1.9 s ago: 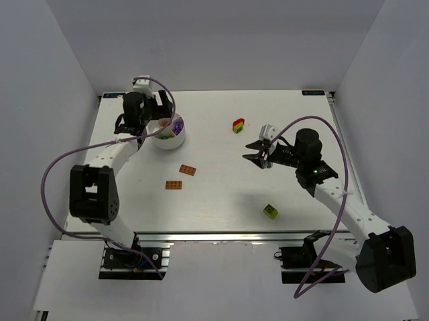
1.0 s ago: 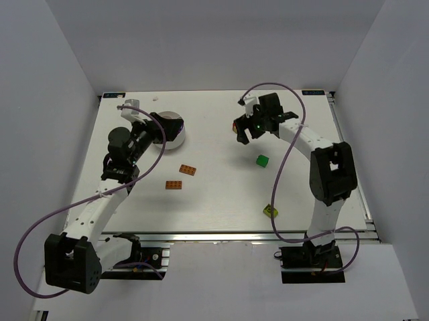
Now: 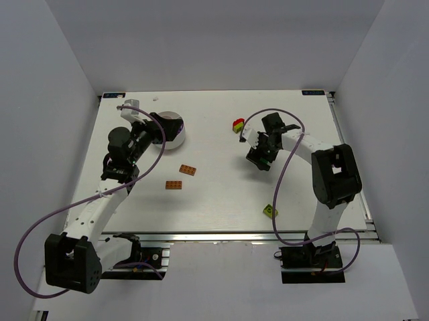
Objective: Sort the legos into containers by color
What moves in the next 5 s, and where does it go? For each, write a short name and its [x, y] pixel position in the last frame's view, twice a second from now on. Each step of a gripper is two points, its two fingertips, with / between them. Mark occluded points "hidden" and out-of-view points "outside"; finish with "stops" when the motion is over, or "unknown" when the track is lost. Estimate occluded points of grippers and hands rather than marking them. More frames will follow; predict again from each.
green lego brick: [261, 162] hidden [259, 162] [253, 155] [235, 157] [229, 161] stops
green lego brick: [263, 160] hidden [262, 160] [256, 155] [238, 158] [232, 162] stops
robot's left gripper: [165, 121]/[181, 120] [167, 122]/[182, 121] [171, 124]/[186, 123] [202, 140]/[214, 142] [213, 141]/[221, 144] [220, 153]/[226, 154] [224, 156]/[230, 157] [227, 159]/[233, 161] [228, 161]/[232, 162] stops
robot's right gripper: [260, 169]/[267, 154] [262, 168]/[267, 157] [262, 167]/[265, 159] [257, 161]/[259, 155] [227, 166]/[229, 158] [231, 170]/[234, 161] [231, 164]/[235, 156] [230, 165]/[234, 157] [229, 168]/[232, 159] [229, 168]/[233, 159] [228, 172]/[234, 156]

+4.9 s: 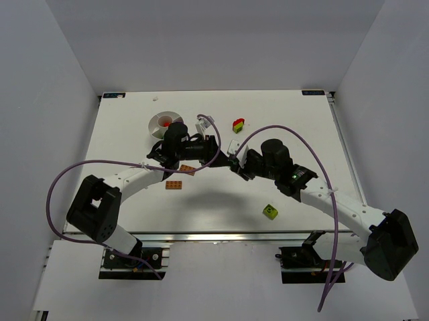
green lego brick: [231, 160] [231, 161] [232, 162] [231, 160] [218, 150] hidden hidden hidden hidden [162, 124] [163, 125]
robot's left gripper: [230, 162]/[233, 163] [230, 162]/[233, 164] [230, 162]/[233, 164] [230, 161]/[233, 163] [213, 143]/[217, 144] [188, 136]/[194, 136] [162, 130]/[170, 130] [157, 128]/[165, 127] stops

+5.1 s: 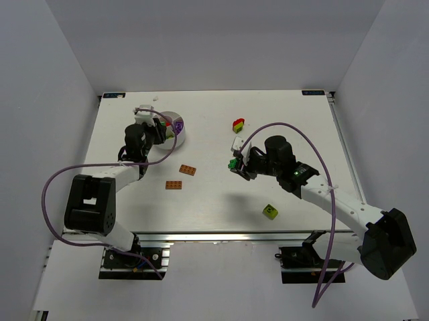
green lego brick: [163, 125] [163, 128] hidden hidden [164, 136] hidden [164, 136] stops
green lego brick: [233, 164] [233, 164] [233, 164] [232, 164] [219, 163] [215, 166] [217, 165] [193, 134] [170, 136] [163, 137] [163, 136]
robot's left gripper: [157, 126]/[165, 126] [158, 129]/[165, 129] [156, 129]/[167, 129] [153, 126]/[169, 126] [147, 115]/[165, 112] [190, 132]/[194, 131] [215, 148]/[216, 151] [160, 119]/[176, 120] [124, 124]/[146, 119] stops
robot's right gripper: [230, 169]/[233, 161] [230, 169]/[233, 161] [230, 169]/[233, 161] [230, 170]/[233, 161] [216, 169]/[217, 160] [212, 179]/[211, 170] [220, 171]/[222, 162] [193, 135]/[197, 130] [165, 143]/[171, 143] [158, 133]/[164, 133] [160, 135]/[166, 134]

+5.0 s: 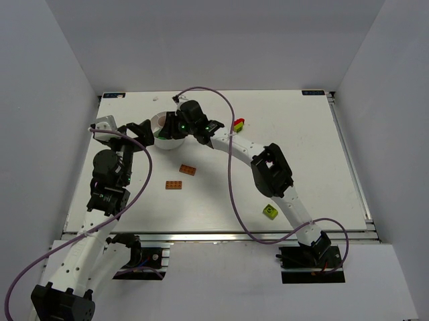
robot's left gripper: [125, 125]/[147, 119] [126, 124]/[148, 119] [126, 124]/[147, 119] [126, 124]/[147, 119] [126, 124]/[147, 119] [150, 122]/[151, 122] [152, 125]/[164, 125] stops
robot's right gripper: [160, 135]/[166, 134] [161, 133]/[167, 132] [162, 134]/[168, 133] [160, 134]/[170, 133] [167, 126]/[178, 124] [240, 105]/[242, 104] [235, 131]/[248, 121] [235, 132]/[246, 123] [233, 132]/[244, 123] [231, 130]/[242, 124] [231, 129]/[239, 125]

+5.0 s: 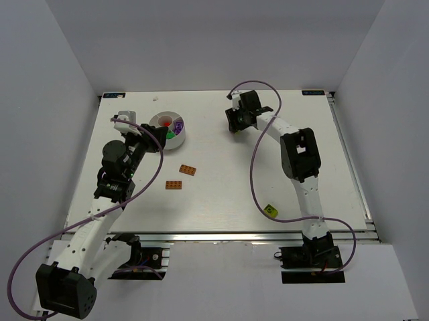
red lego piece: hidden [237, 141] [239, 153] [228, 161] [222, 163] [220, 163] [219, 163] [215, 167] [215, 178] [215, 179] [213, 176]
lime lego brick: [237, 128] hidden [247, 150] hidden hidden hidden hidden [221, 167] [221, 178] [221, 179] [223, 176]
robot's left gripper: [155, 126]/[167, 126] [177, 130]/[188, 132] [211, 149]/[219, 152] [220, 157]/[226, 162] [220, 159]/[226, 164] [222, 161]/[225, 163] [221, 162]/[225, 165] [215, 161]/[219, 166] [217, 173]/[219, 181] stops
robot's right gripper: [231, 129]/[239, 125] [233, 145]/[239, 139] [242, 164]/[244, 152] [232, 168]/[235, 156] [224, 172]/[228, 159] [222, 173]/[226, 160] [220, 177]/[228, 155] [236, 178]/[238, 155] [228, 191]/[224, 171] [221, 188]/[219, 177] [221, 183]/[220, 174]

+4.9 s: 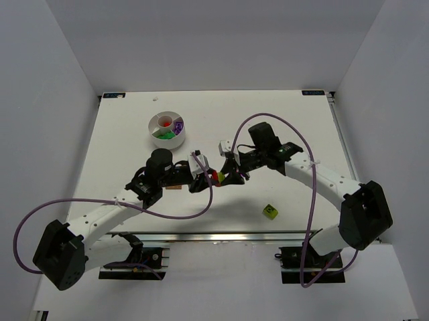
red lego piece: [215, 179] [202, 163] [179, 135] hidden hidden hidden hidden hidden [166, 122] stops
lime lego brick: [221, 178] [232, 171] [236, 167] [236, 165] [236, 165] [236, 165] [236, 165] [234, 164] [221, 139] [204, 121] [188, 109]
robot's left gripper: [217, 173]/[219, 181] [205, 160]/[208, 168] [162, 109]/[170, 109] [154, 118]/[162, 116] [156, 114]/[164, 112] [156, 115]/[170, 113] [165, 116]/[171, 115] [192, 135]/[199, 136] [188, 132]/[197, 135] [155, 121]/[169, 123] [158, 124]/[172, 126]
robot's right gripper: [220, 183]/[219, 175] [233, 172]/[233, 164] [234, 171]/[235, 163] [233, 171]/[235, 163] [233, 170]/[235, 162] [233, 170]/[235, 162] [233, 171]/[234, 163] [232, 168]/[234, 160] [220, 149]/[223, 143] [180, 109]/[185, 104] [177, 105]/[182, 101]

